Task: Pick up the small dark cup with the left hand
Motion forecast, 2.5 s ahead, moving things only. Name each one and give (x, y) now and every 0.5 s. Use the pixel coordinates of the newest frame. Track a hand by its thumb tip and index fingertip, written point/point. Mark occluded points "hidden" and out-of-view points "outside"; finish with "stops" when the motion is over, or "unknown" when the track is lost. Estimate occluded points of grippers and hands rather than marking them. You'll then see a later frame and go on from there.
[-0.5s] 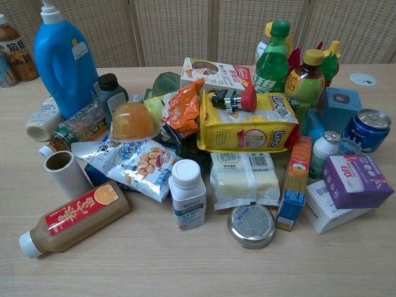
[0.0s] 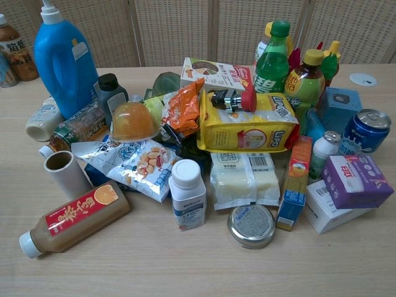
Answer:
white cylindrical cup with dark interior: (68, 175) (68, 175) (68, 175) (68, 174) (51, 156) (12, 106)
robot hand: outside (4, 209)/(17, 130) (49, 199)/(54, 129) (67, 193)/(69, 131) (56, 169)/(53, 135) (14, 119)/(9, 92)

